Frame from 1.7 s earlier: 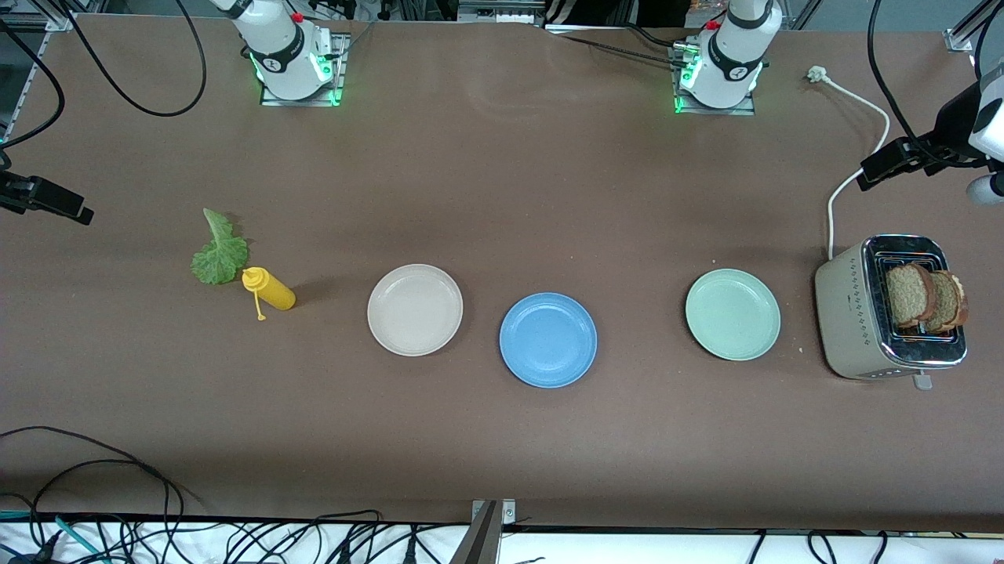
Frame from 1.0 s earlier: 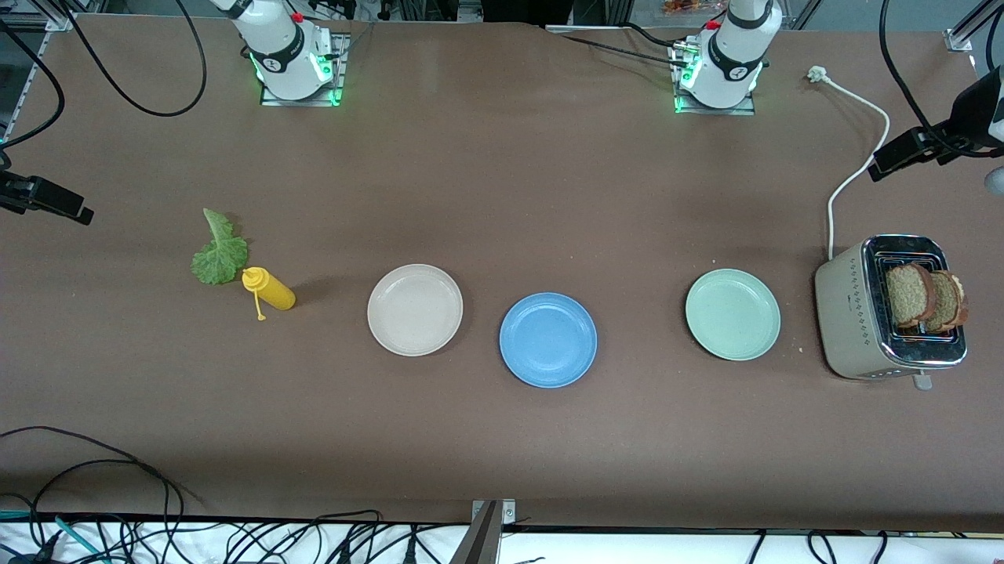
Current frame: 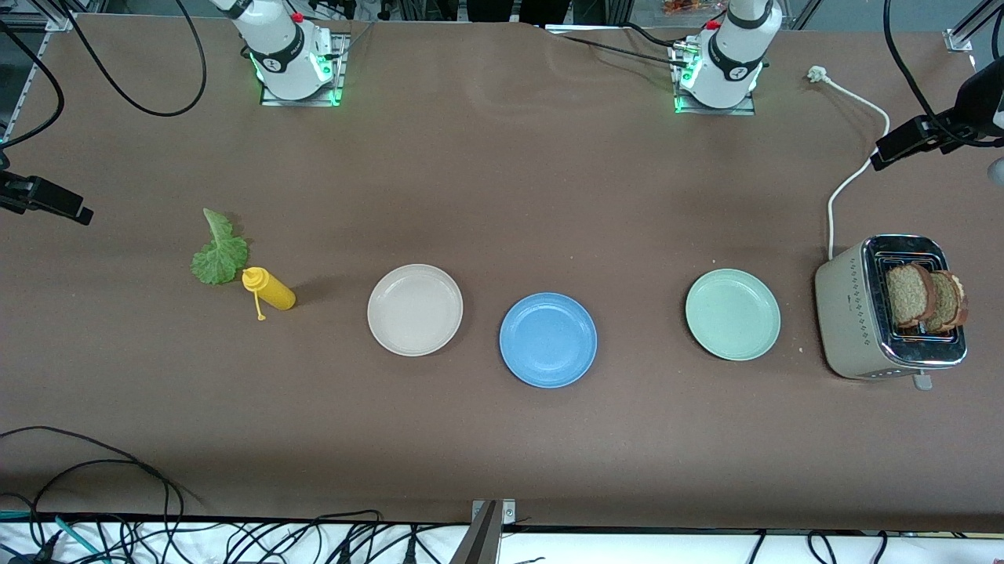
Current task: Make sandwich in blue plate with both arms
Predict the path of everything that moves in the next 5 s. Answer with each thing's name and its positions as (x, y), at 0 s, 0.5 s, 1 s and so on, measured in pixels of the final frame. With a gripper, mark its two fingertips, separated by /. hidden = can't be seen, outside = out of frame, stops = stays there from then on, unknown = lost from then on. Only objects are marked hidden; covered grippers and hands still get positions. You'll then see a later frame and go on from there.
robot's left gripper: (876, 163)/(938, 148) (875, 163)/(937, 148) (875, 163)/(937, 148) (875, 163)/(937, 148) (875, 163)/(937, 148) (872, 163)/(935, 148) (873, 160)/(938, 153) (873, 160)/(938, 153) (874, 160)/(939, 153) (874, 160)/(939, 154) (883, 185)/(946, 175)

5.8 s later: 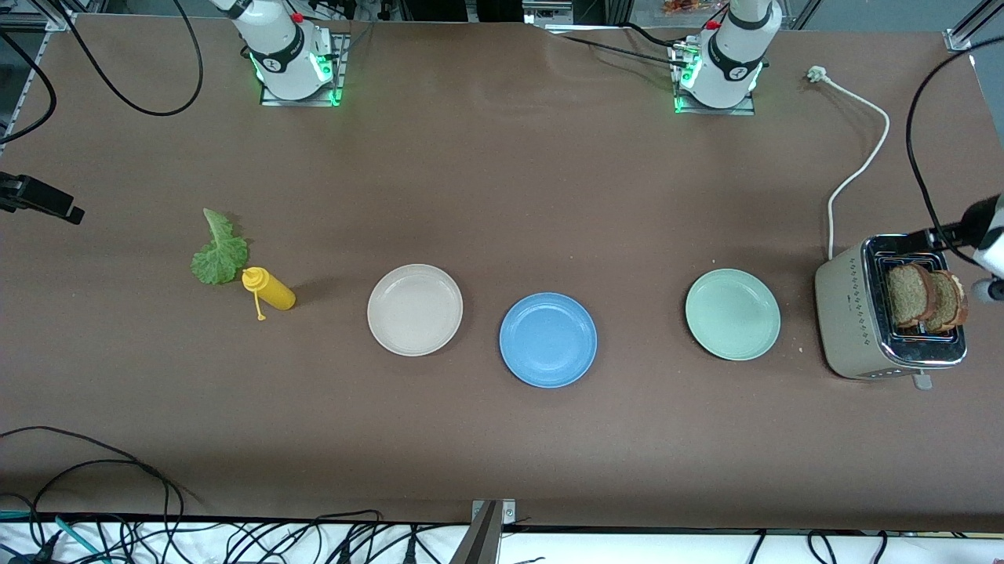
bread slice: (905, 296) (905, 296) (905, 296) (905, 296) (900, 295) (900, 293) (913, 273) (933, 238) (920, 232) (819, 257) (717, 282)
robot's left gripper: (898, 247)/(958, 237) (897, 281)/(953, 278) (893, 289)/(946, 288) (891, 290)/(930, 289) (897, 290)/(921, 290) (906, 289)/(912, 289) (928, 267)/(933, 266) (964, 218)/(969, 218) (955, 214)/(960, 214) (848, 243)/(852, 244) (711, 282)/(714, 283)

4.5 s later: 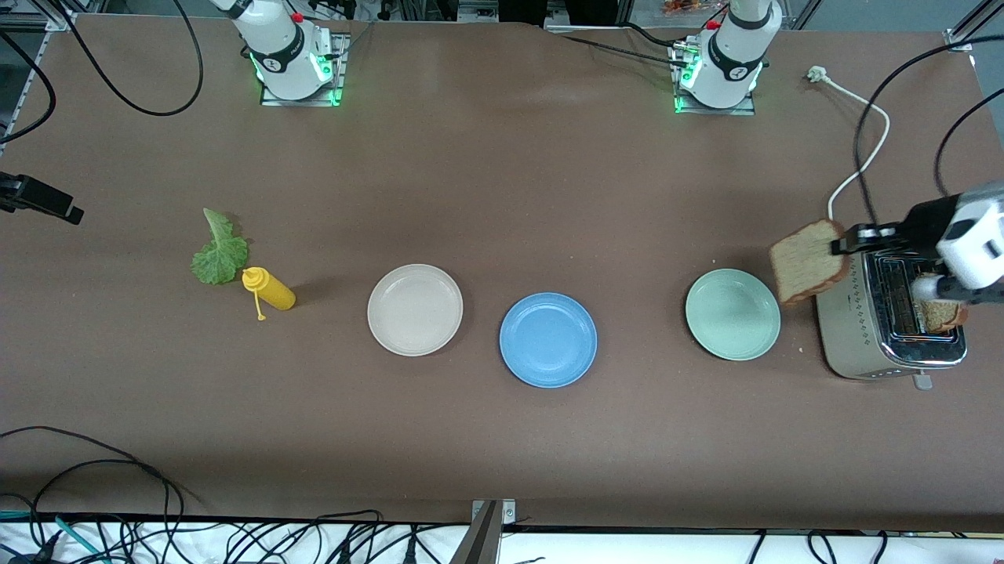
bread slice: (808, 260) (708, 284) (608, 308) (556, 320) (539, 322) (535, 326) (540, 330) (549, 335) stops
green lettuce leaf: (220, 251) (220, 251) (220, 251) (220, 251) (220, 251) (220, 251) (220, 251) (220, 251) (219, 251) (208, 253) (169, 258)
robot's left gripper: (835, 247)/(839, 247) (700, 285)/(703, 285) (599, 302)/(601, 303) (571, 311)/(574, 311) (549, 312)/(552, 312) (551, 317)/(554, 317) (567, 327)/(569, 327) (571, 329)/(573, 329) (569, 327)/(572, 328) (565, 328)/(587, 330) (593, 339)/(621, 344)
robot's right gripper: (17, 206)/(77, 218) (20, 207)/(79, 218) (50, 216)/(108, 225) (72, 224)/(130, 230) (91, 230)/(147, 238) (134, 244)/(184, 251) (176, 248)/(220, 249) (183, 242)/(223, 240) (200, 234)/(226, 233) (214, 234)/(217, 234) (163, 234)/(166, 234)

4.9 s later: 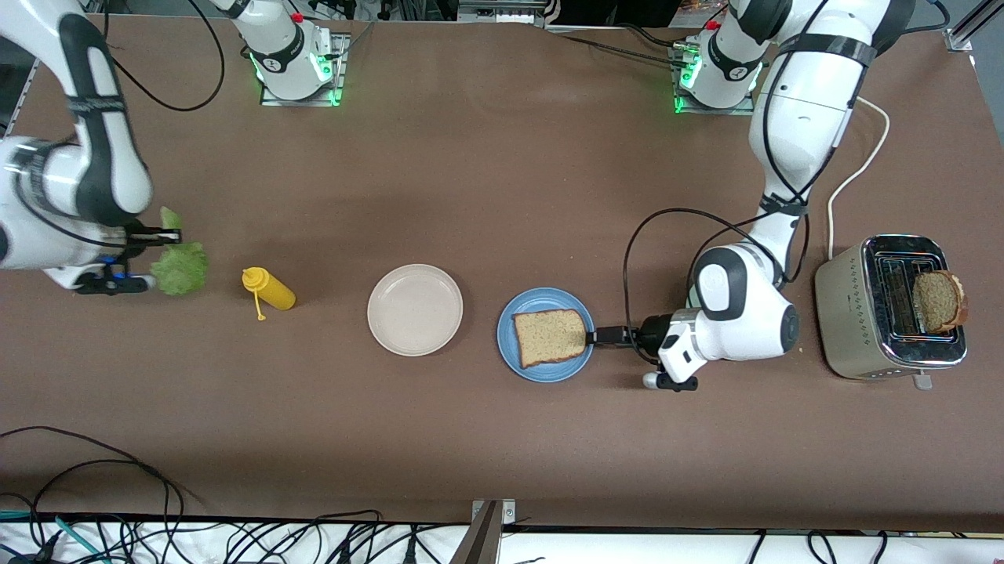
green lettuce leaf: (179, 258) (150, 262) (209, 279) (335, 287) (441, 298) (511, 312) (538, 327) (556, 314) (558, 320) (561, 325) (563, 335)
robot's left gripper: (587, 337)/(615, 342) (640, 332)/(669, 340) (717, 292)/(756, 310) (834, 252)/(886, 270) (866, 187)/(926, 202) (881, 151)/(947, 150) (886, 152)/(952, 146) stops
robot's right gripper: (177, 237)/(180, 237) (135, 235)/(138, 235) (193, 251)/(197, 250) (327, 258)/(330, 258) (438, 264)/(442, 264) (496, 287)/(499, 286) (510, 318)/(512, 317) (529, 306)/(531, 304) (538, 314)/(540, 313) (535, 330)/(537, 328) (533, 333)/(538, 328)

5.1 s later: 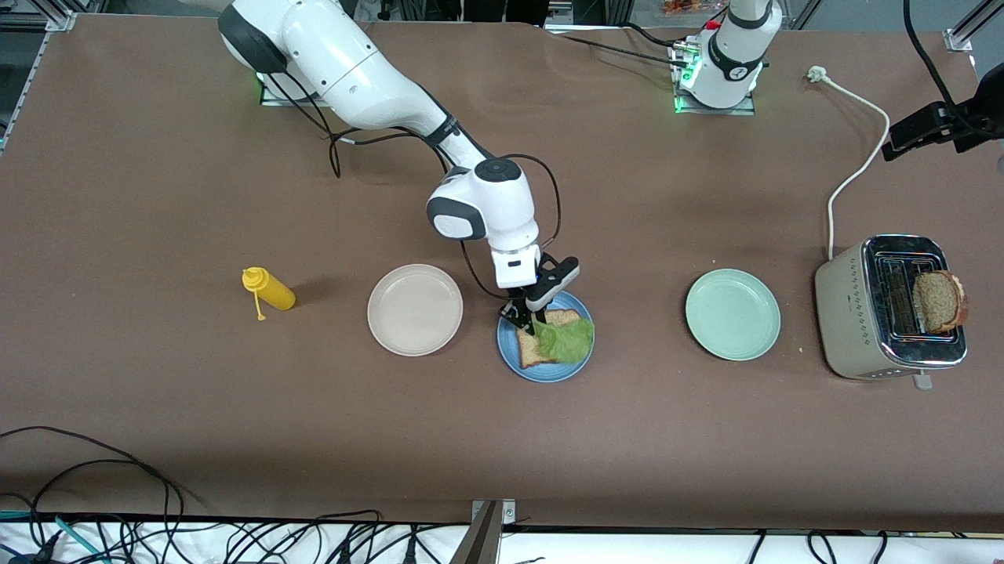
robot's right gripper: (531, 335)/(541, 326) (521, 340)/(550, 314) (512, 347)/(547, 322) (452, 344)/(495, 321) (395, 308)/(444, 286) (300, 294)/(353, 270) (197, 278)/(253, 254) (159, 269)/(208, 241) (160, 270)/(199, 236) (178, 283)/(209, 246) (203, 292)/(229, 255)

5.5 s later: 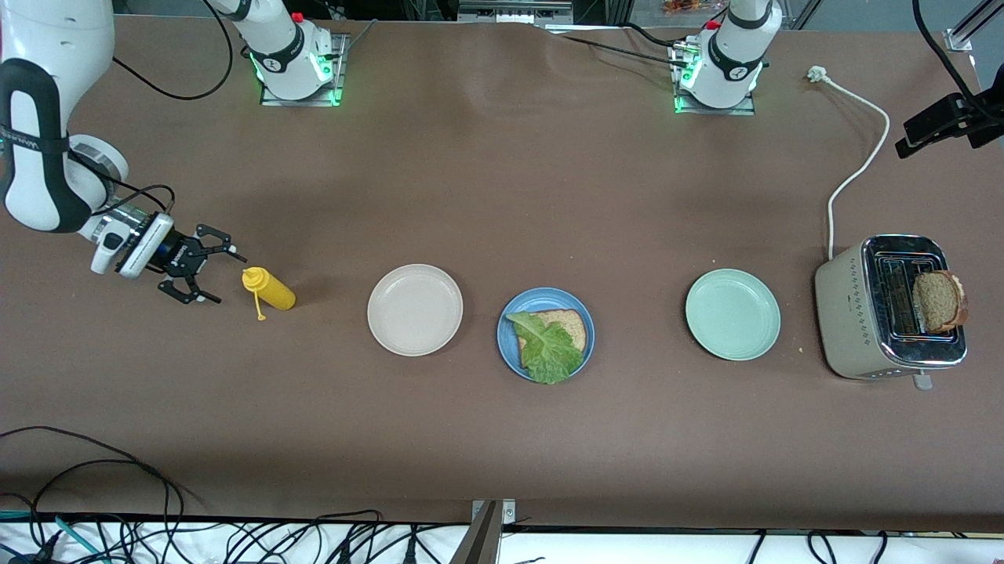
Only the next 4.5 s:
yellow mustard bottle: (270, 288) (270, 288) (271, 290) (271, 289) (272, 308) (273, 327) (313, 345) (375, 333) (428, 322) (444, 324)
robot's right gripper: (220, 300)/(244, 262) (238, 308)/(260, 271) (255, 317)/(275, 279) (271, 320)/(291, 282) (284, 322)/(295, 301) (295, 342)/(299, 336) (326, 363)/(327, 361) (384, 351)/(386, 349) (432, 342)/(433, 341) (452, 346)/(453, 344)

